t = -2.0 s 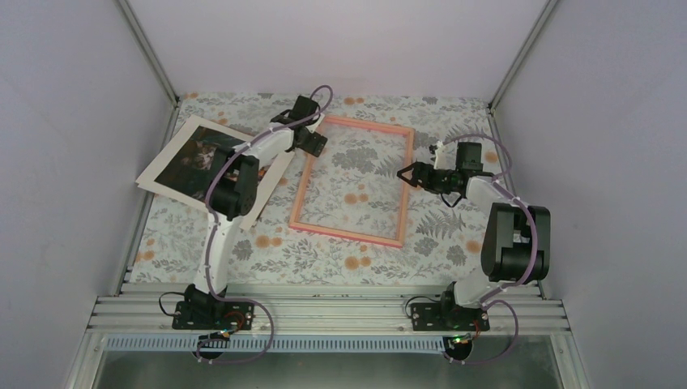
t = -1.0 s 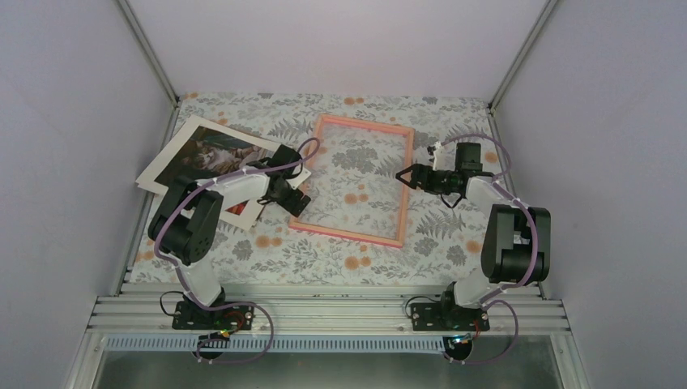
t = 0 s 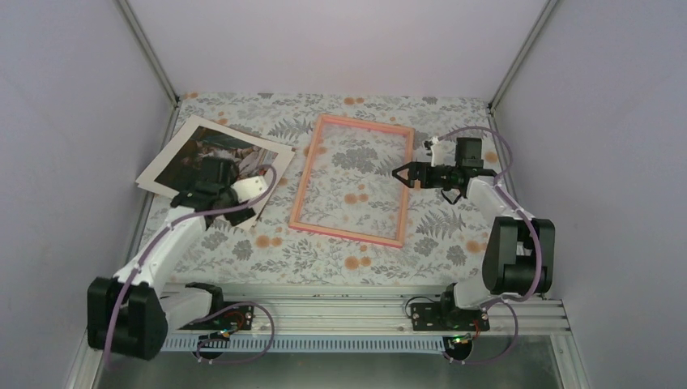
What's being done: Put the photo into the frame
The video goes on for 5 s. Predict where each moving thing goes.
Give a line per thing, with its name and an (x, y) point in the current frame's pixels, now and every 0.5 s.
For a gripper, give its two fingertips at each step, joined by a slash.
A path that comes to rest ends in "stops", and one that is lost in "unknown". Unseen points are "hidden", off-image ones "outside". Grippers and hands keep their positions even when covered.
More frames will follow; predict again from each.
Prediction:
robot's left gripper: (233, 177)/(249, 208) (228, 206)/(232, 234) (234, 207)/(235, 224) (241, 218)/(241, 219) (247, 188)/(253, 209) (251, 181)/(269, 194) (262, 189)/(279, 198) (276, 185)/(289, 193) (242, 190)/(260, 210) (254, 210)/(258, 237) (263, 210)/(264, 226)
robot's right gripper: (393, 173)/(411, 173) (394, 172)/(413, 172) (395, 170)/(415, 170) (395, 169)/(415, 168) (395, 170)/(414, 168) (394, 170)/(413, 169) (392, 170)/(411, 169) (388, 171)/(406, 169) (368, 180)/(384, 174) stops

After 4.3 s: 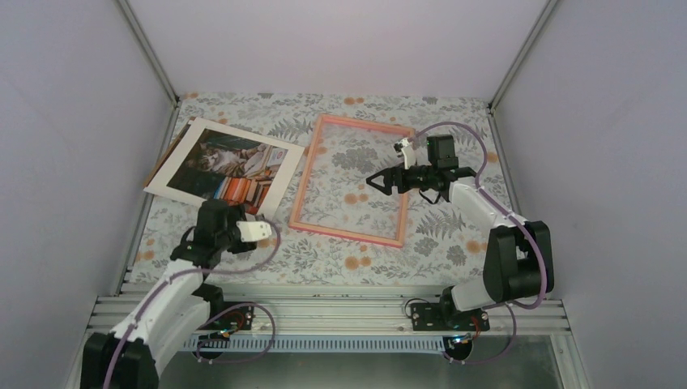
cream mat board: (227, 170) (227, 169) (227, 165) (233, 159) (243, 159) (241, 162) stops
cat and books photo: (227, 170) (227, 170) (227, 166) (232, 162) (240, 162) (238, 165) (237, 167) stops
robot's left gripper: (247, 206)/(255, 233) (263, 215)/(263, 235) (261, 207)/(262, 213) (268, 194)/(268, 195) (276, 188)/(276, 189) (261, 191)/(262, 192) (259, 199)/(259, 200) (257, 200)/(257, 200) (257, 200)/(257, 201) (255, 200)/(256, 201) (242, 185)/(253, 211)
robot's right gripper: (367, 181)/(383, 174) (368, 181)/(385, 175) (369, 182)/(387, 176) (369, 181)/(387, 174) (367, 178)/(384, 163) (318, 185)/(323, 166) (296, 190)/(298, 174) (293, 189)/(293, 177) (291, 180)/(291, 171) (288, 183)/(287, 176) (280, 176)/(280, 175)

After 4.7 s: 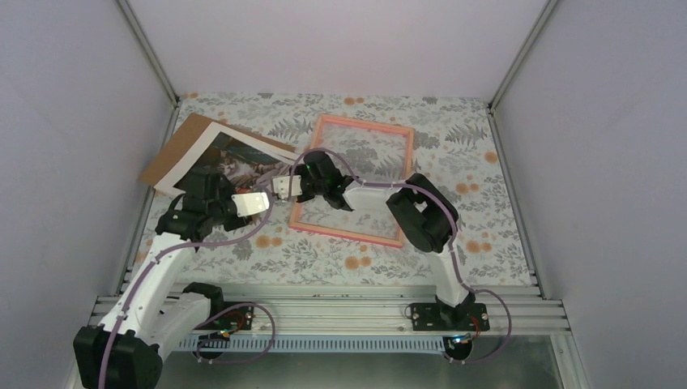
cream mat board: (235, 168) (242, 165) (249, 162) (271, 152) (330, 140) (396, 133) (409, 152) (419, 176) (401, 189) (391, 188) (379, 184)
robot's left gripper: (253, 200)/(253, 201) (234, 165)/(252, 199) (228, 161)/(241, 184) (241, 149)/(242, 150) (299, 121)/(299, 122) (359, 119)/(360, 120) (387, 139)/(388, 139) (384, 154)/(384, 155) (362, 171)/(362, 171) (356, 167)/(356, 167) (347, 164)/(348, 164)
robot's right gripper: (281, 180)/(281, 179) (288, 166)/(288, 165) (310, 160)/(310, 159) (324, 152)/(324, 150) (387, 143)/(416, 113) (435, 173)/(474, 151) (432, 172)/(470, 147) (456, 124)/(505, 105) (442, 149)/(477, 146) (429, 159)/(457, 161) (440, 157)/(460, 166)

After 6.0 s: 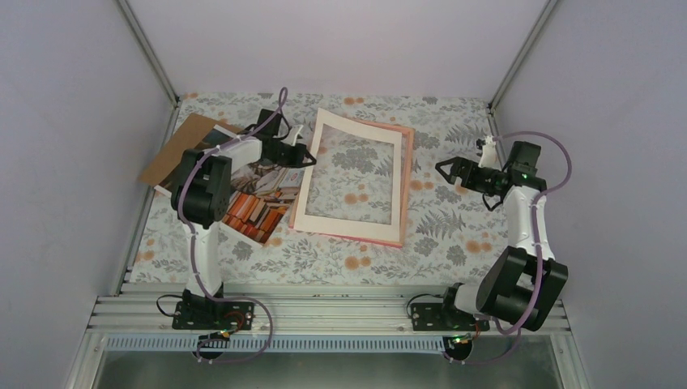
robot's left gripper: (315, 162)/(316, 162) (321, 159)/(322, 159) (321, 159)/(325, 160) (307, 138)/(326, 150) (273, 162)/(291, 181) (267, 195)/(281, 217) (273, 196)/(283, 213) (278, 187)/(279, 187) (272, 171)/(276, 176) (249, 187)/(265, 217) (244, 220)/(244, 254)
robot's right gripper: (437, 166)/(458, 172) (437, 166)/(457, 173) (436, 168)/(456, 175) (436, 167)/(457, 173) (424, 171)/(445, 174) (419, 173)/(440, 175) (420, 172)/(442, 175) (419, 172)/(441, 174) (411, 172)/(433, 171) stops

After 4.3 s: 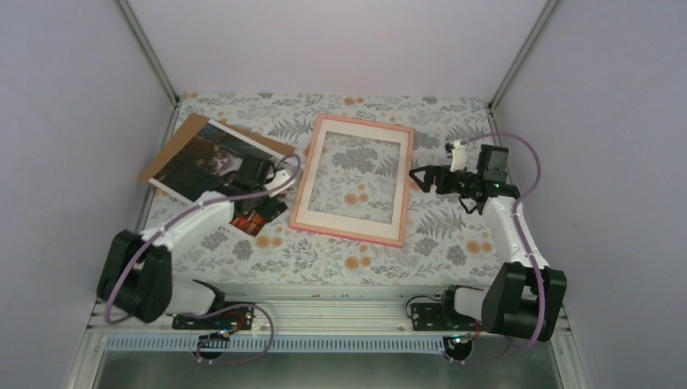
cat and books photo: (229, 174) (229, 174) (229, 174) (228, 171) (227, 157) (251, 133) (312, 148) (312, 156) (325, 184) (348, 191) (358, 191)
robot's left gripper: (261, 179)/(280, 206) (243, 208)/(248, 243) (246, 218)/(246, 242) (254, 214)/(254, 224) (252, 174)/(253, 175) (264, 123)/(264, 124) (271, 113)/(271, 114) (276, 111)/(277, 112) (293, 119)/(294, 120) (297, 114)/(312, 130) (278, 119)/(300, 140)
robot's right gripper: (410, 172)/(432, 171) (409, 174)/(431, 172) (409, 172)/(432, 170) (411, 168)/(435, 166) (412, 165)/(436, 160) (388, 163)/(410, 144) (357, 161)/(374, 133) (358, 166)/(358, 165) (365, 193)/(366, 193) (389, 178)/(390, 178) (388, 164)/(389, 164)

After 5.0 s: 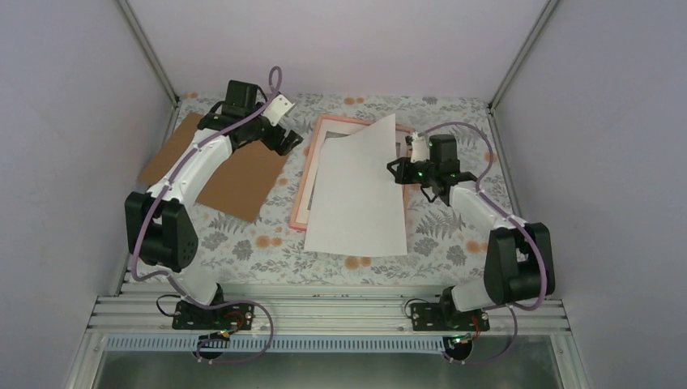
cat and books photo: (357, 191) (363, 180) (357, 174) (350, 168) (352, 168) (353, 174) (352, 176) stops
robot's left gripper: (278, 118)/(301, 140) (271, 120)/(295, 142) (271, 118)/(296, 138) (262, 131)/(286, 142) (267, 142)/(290, 149) (267, 143)/(290, 150) (268, 144)/(291, 151) (268, 144)/(291, 151) (267, 144)/(290, 151) (258, 144)/(283, 156) (270, 169)/(286, 186)
robot's right gripper: (389, 165)/(390, 165) (387, 149)/(388, 149) (381, 140)/(381, 140) (379, 135)/(380, 135) (390, 142)/(390, 142) (395, 156)/(395, 157) (391, 155)/(392, 156) (384, 147)/(397, 160) (384, 145)/(408, 161) (375, 143)/(402, 147) (368, 164)/(388, 157)

